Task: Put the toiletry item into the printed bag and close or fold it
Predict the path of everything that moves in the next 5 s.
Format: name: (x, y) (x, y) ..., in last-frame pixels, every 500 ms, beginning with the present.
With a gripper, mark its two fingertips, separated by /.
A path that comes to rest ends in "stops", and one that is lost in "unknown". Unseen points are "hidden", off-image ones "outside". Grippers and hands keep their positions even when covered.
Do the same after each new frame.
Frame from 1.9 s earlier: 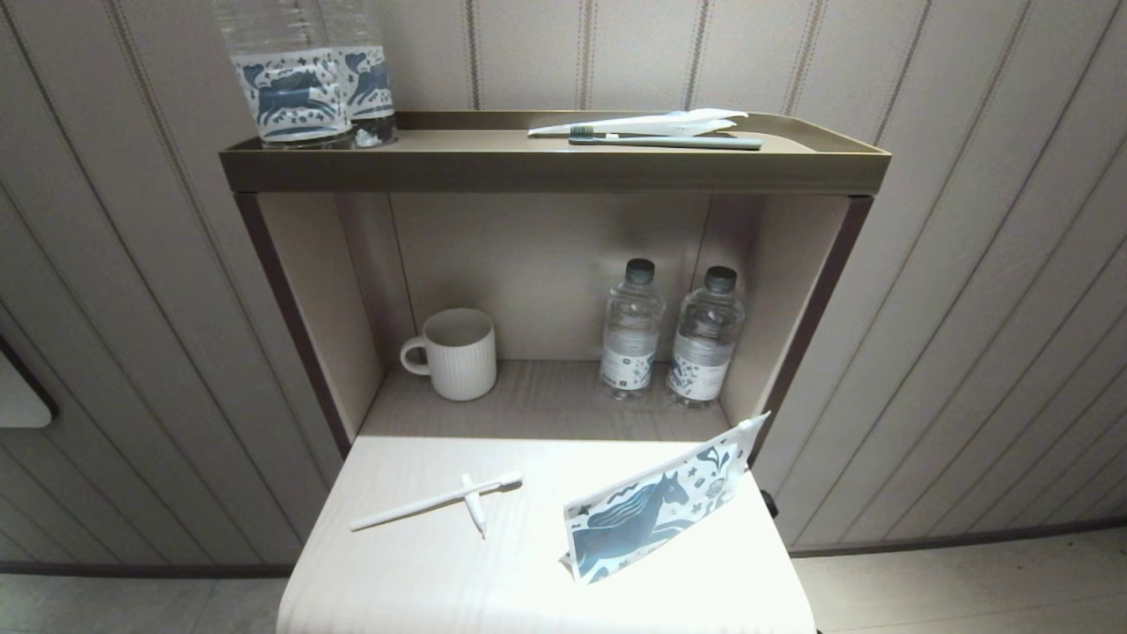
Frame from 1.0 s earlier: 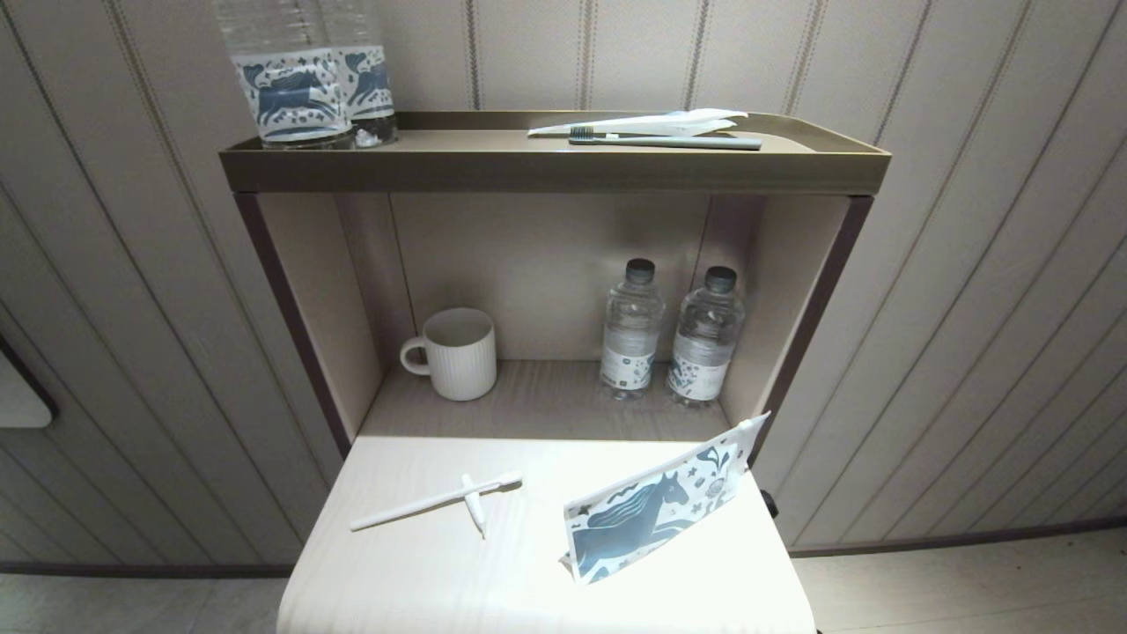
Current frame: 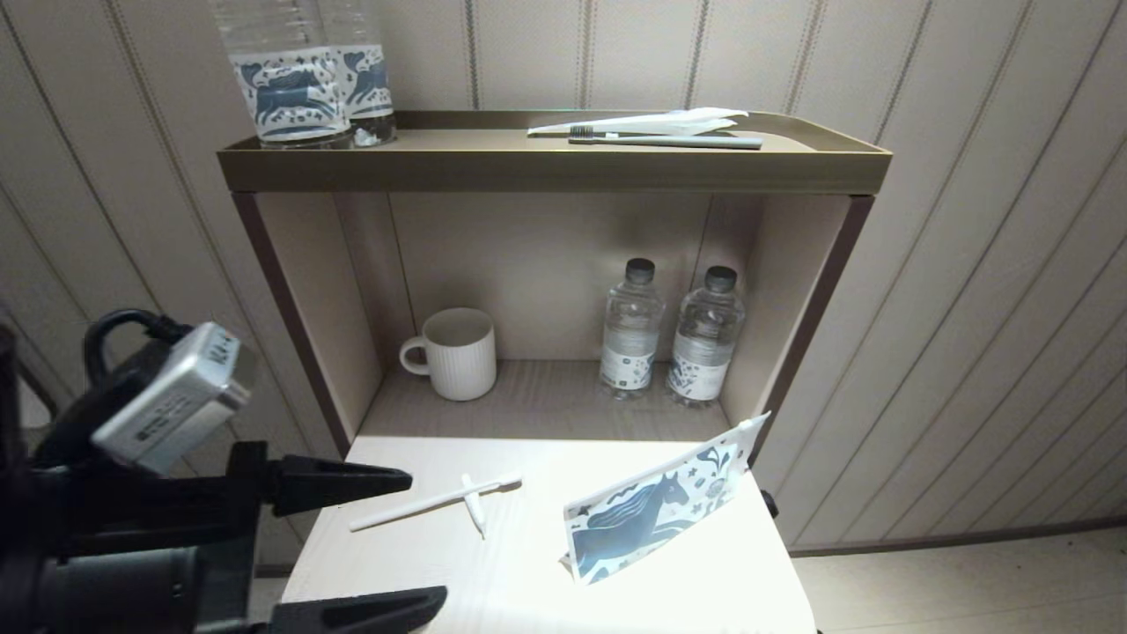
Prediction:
white bag with blue horse print: (657, 507) (657, 507) (657, 507) (657, 507) (657, 507) (657, 507) (657, 509) (649, 515) (618, 527) (588, 540) (603, 596)
robot's left gripper: (411, 486)/(449, 602) (515, 482)/(575, 598) (542, 478)/(602, 589) (559, 483)/(618, 585) (581, 482)/(642, 579) (589, 485)/(650, 581) (598, 506)/(632, 561) (618, 530)/(619, 532) (610, 517)/(612, 519) (547, 570)/(549, 573) outside

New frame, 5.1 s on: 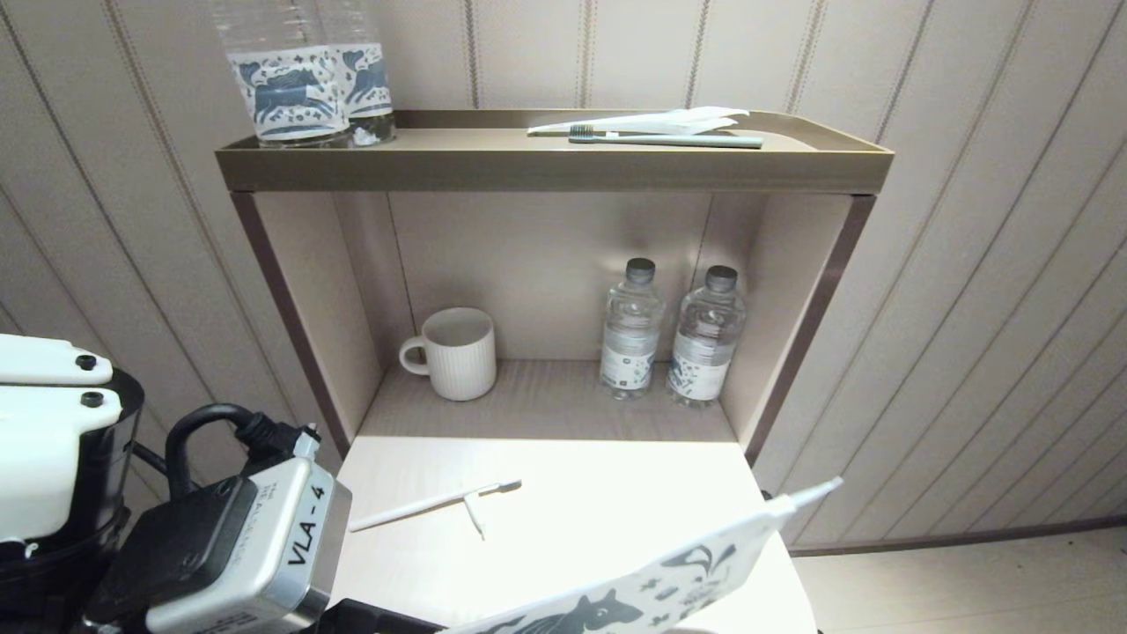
white bag with blue horse print: (613, 616) (657, 632) (648, 632) (630, 632) (618, 575) (650, 609) (651, 597) (643, 572) (641, 571) (636, 565) (634, 563)
robot's left gripper: outside outside outside outside (529, 555)/(529, 559) (534, 577)/(534, 581) (547, 564)/(547, 568) (549, 542)/(550, 545) stops
robot's right gripper: outside (900, 570)/(900, 565) outside/(854, 566) outside/(948, 537) outside/(933, 546) outside/(883, 534) outside/(846, 570) outside/(817, 567) outside/(763, 555) outside/(746, 528) (723, 630)/(738, 523)

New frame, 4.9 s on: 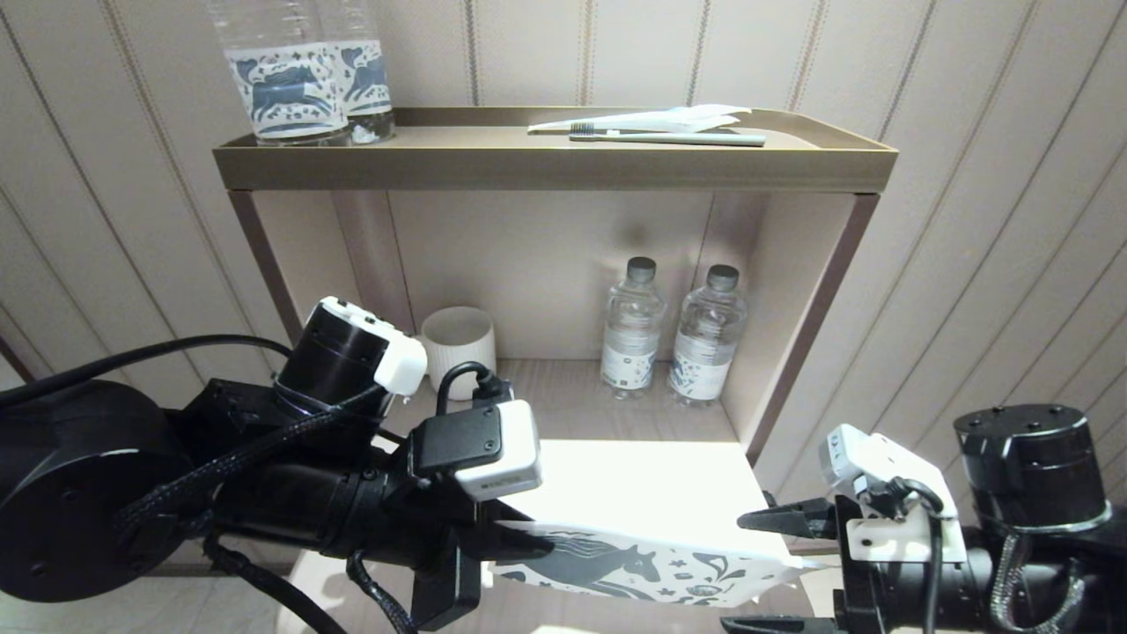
white bag with blue horse print: (634, 564) (634, 562) (636, 564) (641, 566) (641, 569) (640, 572) (620, 582) (584, 585) (574, 569) (570, 560) (570, 557)
robot's left gripper: (553, 544)/(553, 548) (554, 544)/(554, 547) (554, 544)/(554, 547) (554, 546)/(555, 549) (559, 535)/(562, 556) (562, 444)/(581, 536) (572, 386)/(601, 506) (619, 413)/(661, 557) (640, 424)/(708, 556) (661, 435)/(744, 565) (685, 439)/(783, 570)
robot's right gripper: (724, 630)/(740, 524) outside/(736, 526) (724, 621)/(736, 535) (730, 577)/(731, 573) (729, 580)/(730, 576) (731, 585)/(731, 581) (713, 595)/(713, 591) (685, 595)/(685, 589) (675, 579)/(675, 574) (670, 568)/(670, 563) (667, 561)/(668, 557)

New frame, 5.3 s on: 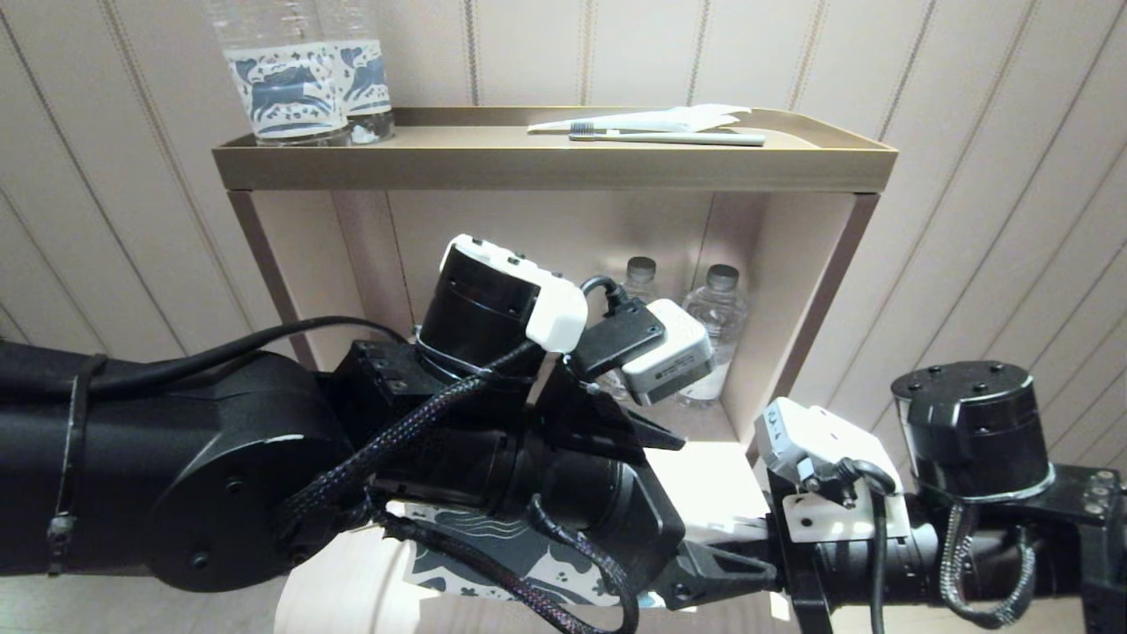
white bag with blue horse print: (570, 555) (573, 554) (575, 553) (577, 553) (578, 556) (581, 563) (583, 567) (588, 571) (593, 575) (599, 579) (604, 579)
robot's left gripper: (683, 447)/(780, 579) (685, 458)/(780, 594) (687, 459)/(781, 595) (704, 483)/(752, 553) (721, 518)/(725, 523) (711, 525)/(714, 531) (683, 525)/(687, 530) (675, 534)/(678, 539) (640, 525)/(643, 530) (604, 525)/(606, 530) (567, 540)/(570, 545)
robot's right gripper: (667, 561)/(668, 557) (669, 558)/(669, 554) (669, 555)/(669, 551) (669, 555)/(670, 550) (669, 554)/(670, 550) (672, 550)/(673, 546) (673, 548)/(674, 544) (675, 545)/(676, 541) (677, 539)/(677, 534) (681, 536)/(681, 531) (687, 531)/(687, 527)

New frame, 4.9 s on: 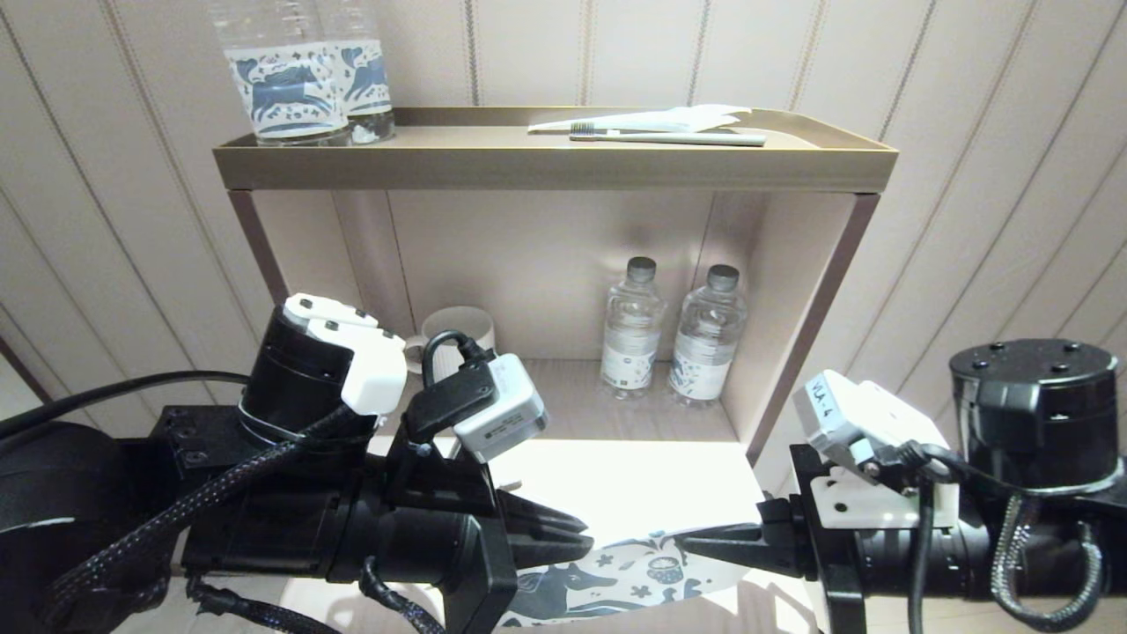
white bag with blue horse print: (602, 581) (608, 574) (613, 567) (619, 558) (627, 547) (633, 540) (636, 536) (639, 523) (641, 510) stops
robot's left gripper: (577, 534)/(580, 539) (544, 553)/(546, 559) (507, 556)/(508, 561) (493, 526)/(495, 531) (482, 516)/(484, 521) (474, 531)/(476, 537) (472, 516)/(474, 521) (474, 497)/(486, 524) (450, 501)/(480, 595) (405, 478)/(445, 573) (419, 469)/(462, 569)
robot's right gripper: (685, 532)/(685, 528) (691, 530)/(691, 526) (703, 514)/(703, 509) (717, 490)/(718, 486) (727, 471)/(727, 467) (734, 459)/(735, 455) (735, 461)/(736, 456) stops

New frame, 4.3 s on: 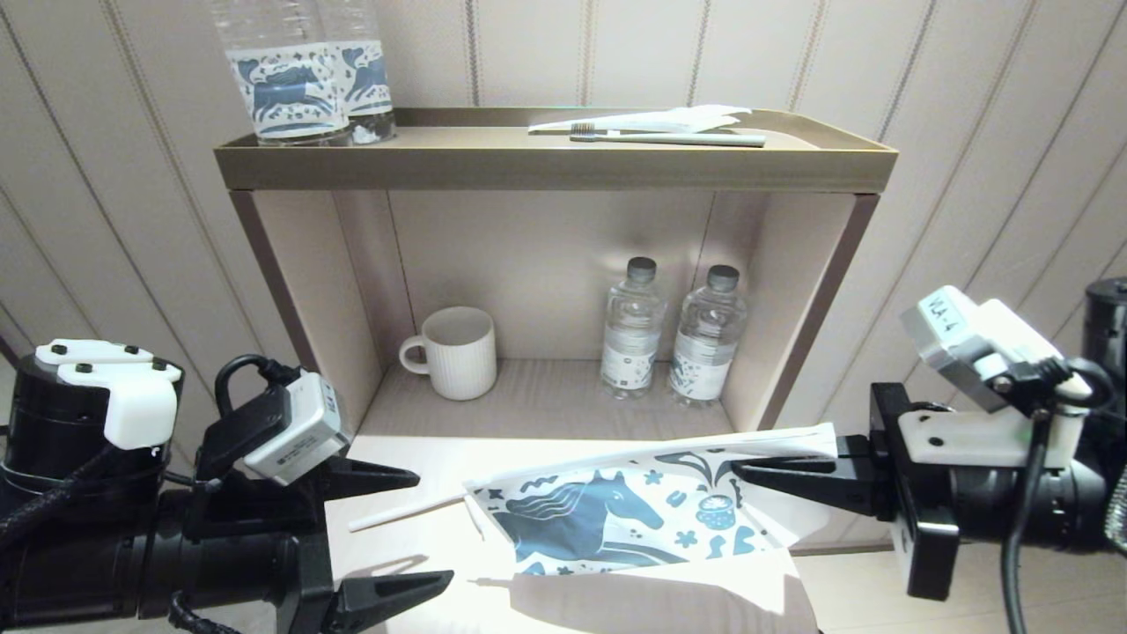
white bag with blue horse print: (641, 509) (642, 512) (644, 515) (645, 517) (646, 519) (644, 527) (643, 528) (637, 527) (626, 533) (612, 545) (610, 548)
robot's left gripper: (419, 484)/(455, 580) (407, 473)/(451, 570) (436, 457)/(479, 553) (460, 445)/(504, 542) (473, 447)/(517, 545) (477, 444)/(522, 540) (486, 460)/(517, 531) (502, 498)/(503, 500) (518, 522)/(518, 525) (531, 534)/(531, 537) (532, 532)/(533, 535)
robot's right gripper: (735, 465)/(736, 460) (741, 465)/(741, 460) (739, 474)/(739, 469) (739, 477)/(739, 472) (739, 478)/(739, 474) (735, 486)/(735, 482) (732, 495)/(732, 490) (729, 501)/(729, 496) (697, 561)/(697, 556) (675, 560)/(675, 555) (674, 559)/(674, 554)

